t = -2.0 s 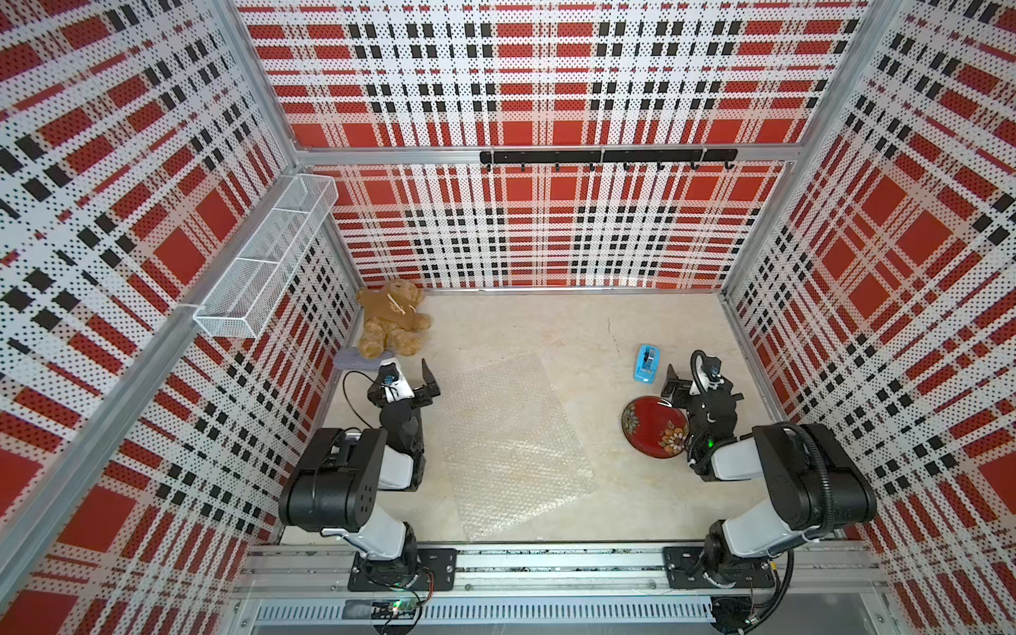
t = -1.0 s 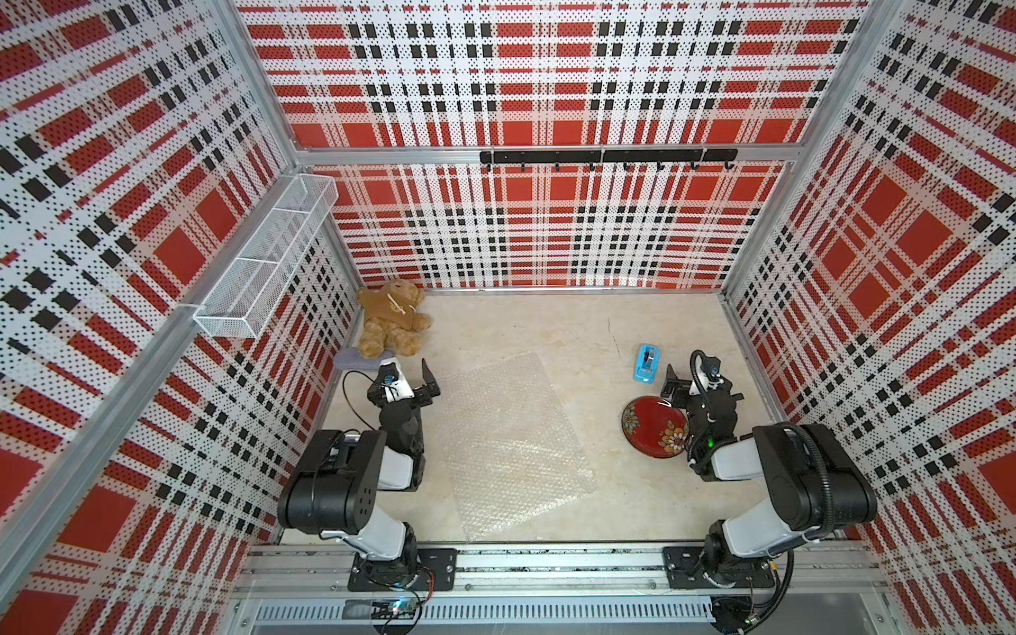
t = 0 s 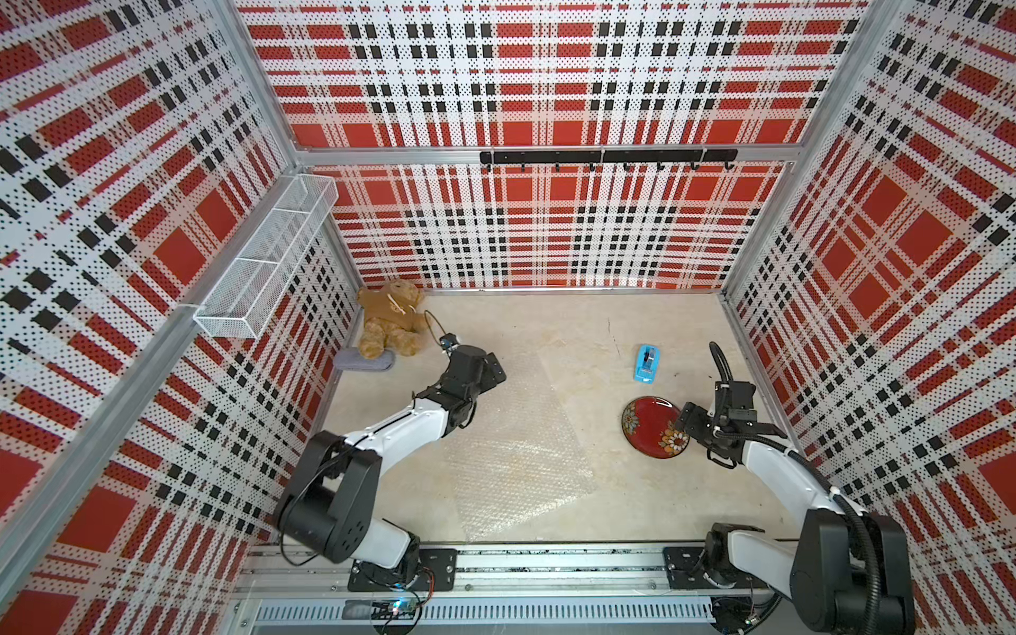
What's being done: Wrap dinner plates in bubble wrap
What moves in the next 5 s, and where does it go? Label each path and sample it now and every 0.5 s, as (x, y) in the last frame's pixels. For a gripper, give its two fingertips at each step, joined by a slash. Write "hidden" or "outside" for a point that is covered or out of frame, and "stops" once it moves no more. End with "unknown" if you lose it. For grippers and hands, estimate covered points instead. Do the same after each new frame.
red floral dinner plate: (654, 427) (650, 423) (646, 419) (629, 425) (629, 425) (629, 425) (627, 424) (627, 424) (633, 422) (614, 406) (554, 396)
clear bubble wrap sheet: (510, 441) (513, 436) (519, 425) (525, 416) stops
robot's left gripper: (462, 376)/(494, 360) (498, 381)/(530, 369) (520, 366)/(550, 355) (554, 335)/(585, 325) (563, 353)/(591, 351) (593, 401)/(615, 402) (597, 407)/(616, 408) (599, 412)/(611, 413) (607, 407)/(609, 407) (587, 395)/(589, 395) (520, 392)/(521, 392)
robot's right gripper: (679, 418)/(709, 436) (679, 439)/(685, 443) (682, 413)/(684, 414) (647, 383)/(648, 384) (662, 416)/(681, 428) (657, 434)/(661, 436) (657, 430)/(660, 432) (657, 430)/(660, 431) (661, 430)/(663, 432) (643, 411)/(646, 412) (576, 392)/(578, 392)

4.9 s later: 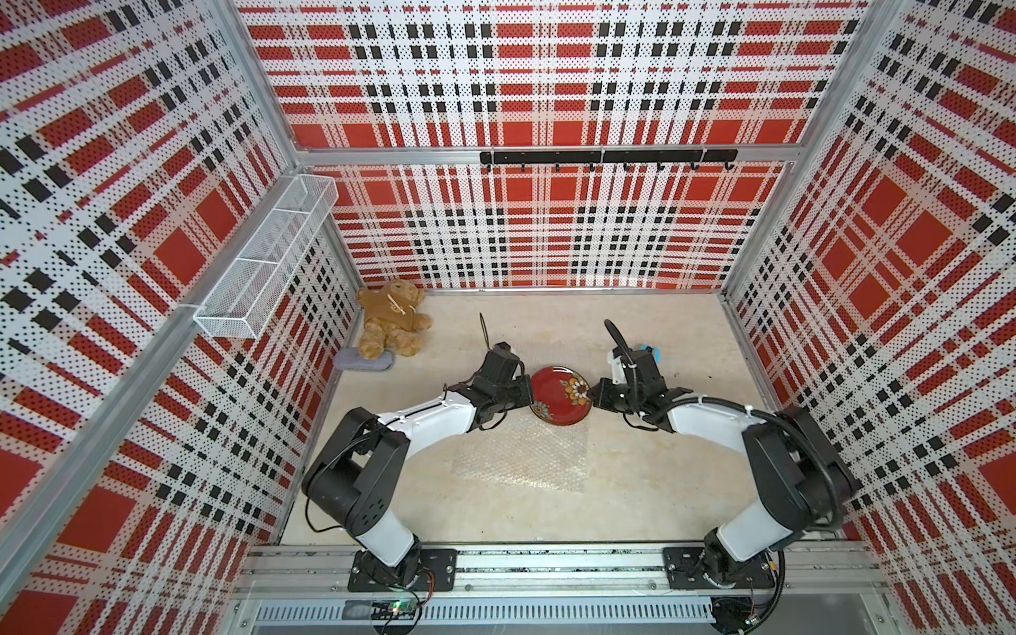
red floral dinner plate: (559, 395) (537, 400) (524, 404) (525, 404) stops
robot's left gripper: (530, 390)/(532, 390) (502, 407)/(503, 407) (492, 397)/(504, 394) (469, 428)/(479, 423) (500, 431)/(511, 425) (472, 474)/(493, 462) (473, 510)/(495, 495) (485, 487)/(486, 486) (507, 419)/(508, 418) (509, 444)/(510, 444) (497, 465)/(498, 465)
robot's right gripper: (587, 393)/(589, 393) (552, 387)/(554, 387) (548, 391)/(554, 392) (557, 386)/(566, 387) (576, 357)/(581, 358) (581, 344)/(604, 345) (548, 376)/(574, 374) (547, 381)/(573, 379) (553, 372)/(580, 369) (544, 384)/(568, 383) (541, 401)/(557, 399)

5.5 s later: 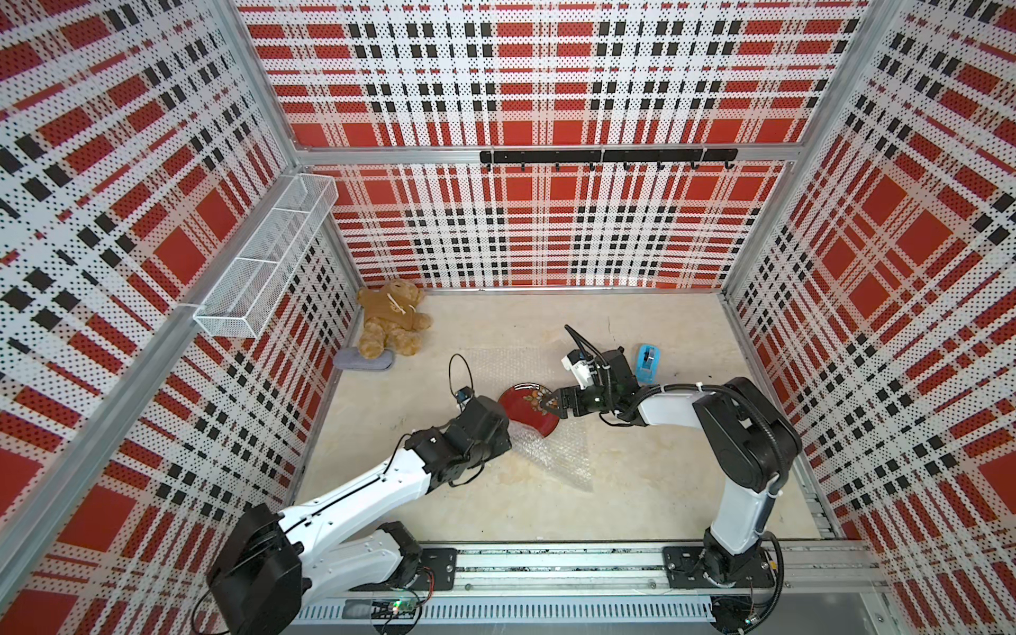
robot's left gripper: (501, 436)/(501, 436) (513, 394)/(514, 394) (525, 391)/(526, 391) (523, 383)/(534, 380) (526, 401)/(527, 401) (525, 398)/(526, 397) (525, 398)/(525, 398) (525, 398)/(526, 398) (527, 399)/(527, 398) stops
robot's right gripper: (542, 404)/(562, 399) (556, 397)/(574, 389) (535, 409)/(536, 408) (536, 414)/(537, 414) (541, 408)/(541, 407) (542, 445)/(543, 445) (570, 471)/(571, 470) (591, 473)/(611, 474) (583, 470)/(600, 477) (585, 465)/(586, 465) (552, 420)/(553, 420)

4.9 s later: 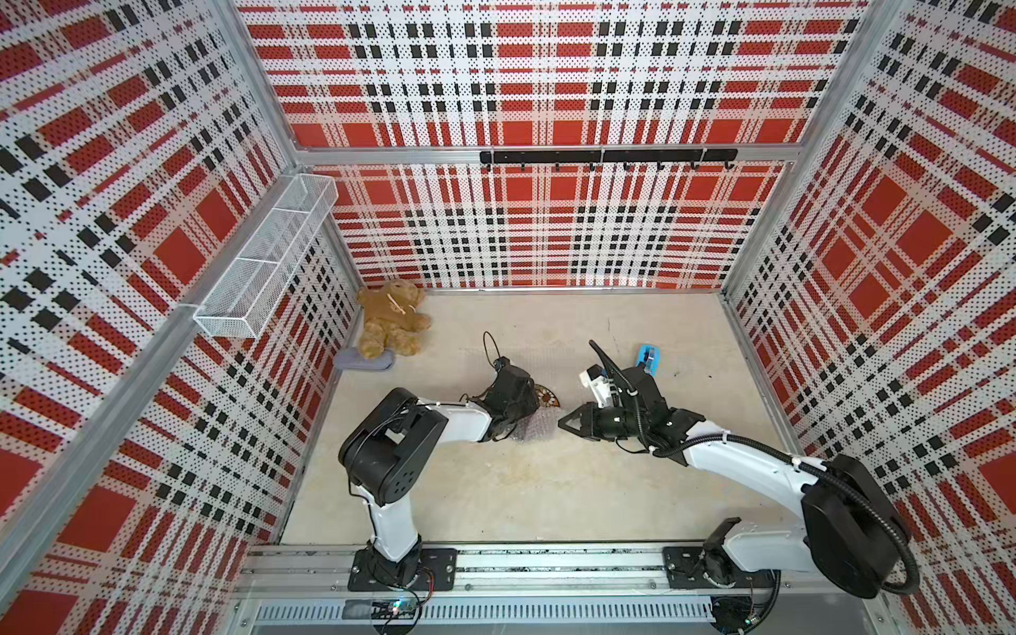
robot's left gripper: (533, 399)/(534, 399) (534, 394)/(535, 394) (526, 388)/(526, 388) (518, 393)/(518, 393) (519, 392)/(519, 392) (516, 368)/(518, 367) (523, 405)/(524, 404) stops
robot's right gripper: (559, 425)/(560, 425) (525, 399)/(526, 400) (516, 395)/(517, 395) (538, 394)/(539, 394) (524, 395)/(525, 396) (524, 396)/(525, 397) (524, 396)/(525, 396) (551, 373)/(565, 376) (562, 371)/(581, 374) (561, 389)/(577, 393) (557, 393)/(566, 396)

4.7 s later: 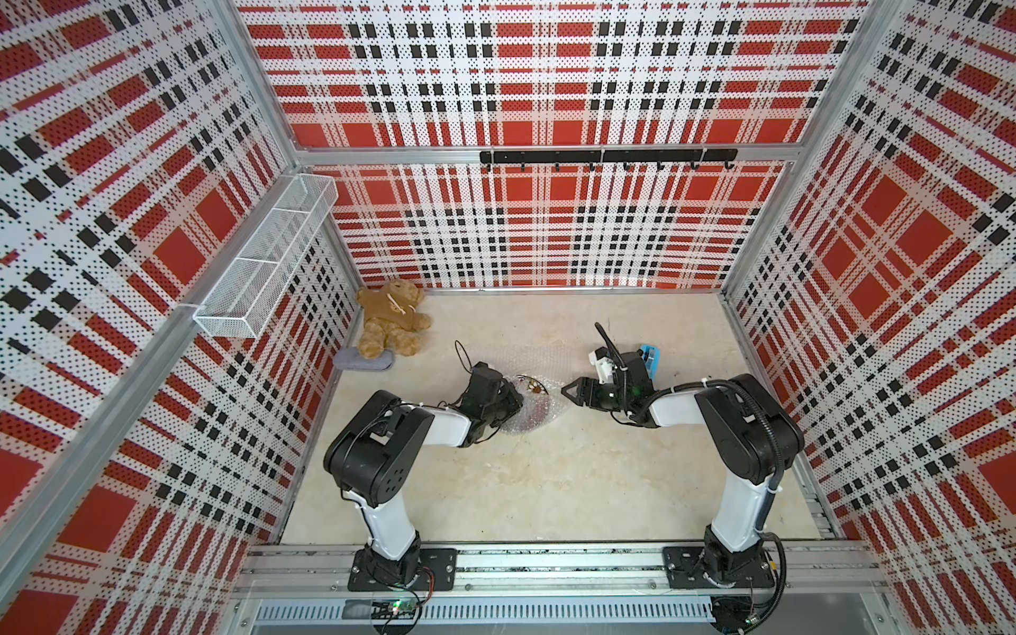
clear bubble wrap sheet: (521, 389) (521, 389) (521, 389) (519, 386) (513, 386) (506, 391) (505, 392) stops
robot's left gripper: (518, 399)/(519, 399) (518, 399)/(518, 399) (518, 399)/(518, 398) (517, 399)/(518, 398) (517, 398)/(518, 398) (517, 396)/(517, 396) (497, 387)/(502, 383) (511, 387)/(523, 387) (517, 390)/(518, 390) (504, 417)/(505, 417) (503, 426)/(503, 425)
robot's right gripper: (562, 392)/(577, 396) (557, 390)/(564, 393) (553, 362)/(565, 366) (557, 358)/(558, 358) (526, 375)/(526, 375) (520, 402)/(521, 402) (518, 405)/(519, 405) (518, 405)/(519, 404) (518, 405)/(519, 404) (514, 411)/(515, 410) (517, 388)/(524, 385)

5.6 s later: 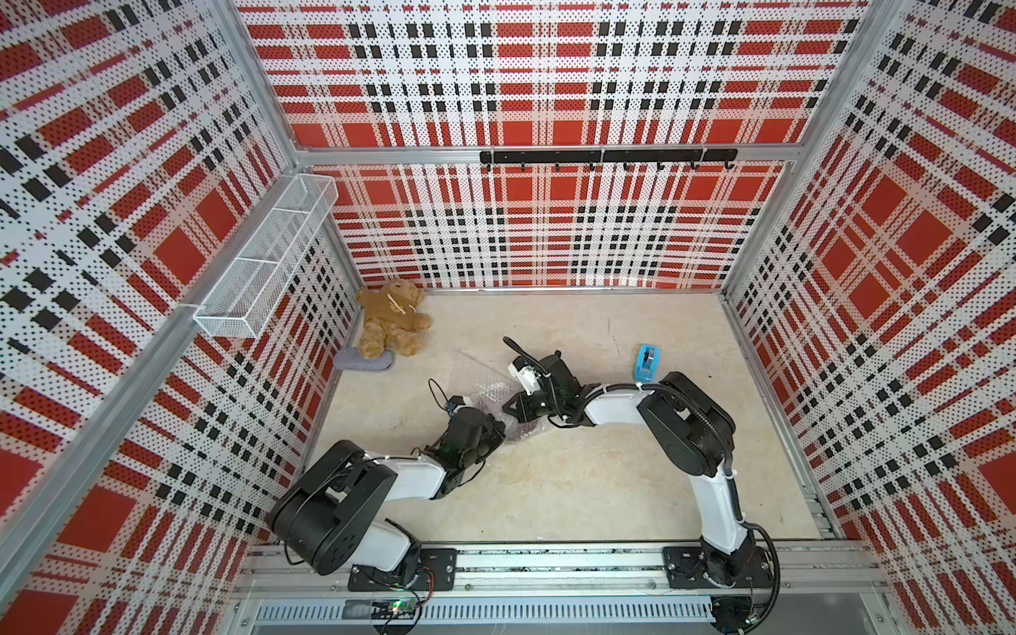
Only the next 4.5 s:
robot's left gripper: (502, 425)/(502, 425) (452, 403)/(472, 383) (452, 391)/(469, 375) (440, 360)/(463, 346) (450, 360)/(460, 355) (425, 378)/(448, 360) (448, 431)/(460, 409) (454, 411)/(457, 404) (477, 390)/(478, 389) (500, 401)/(501, 401)

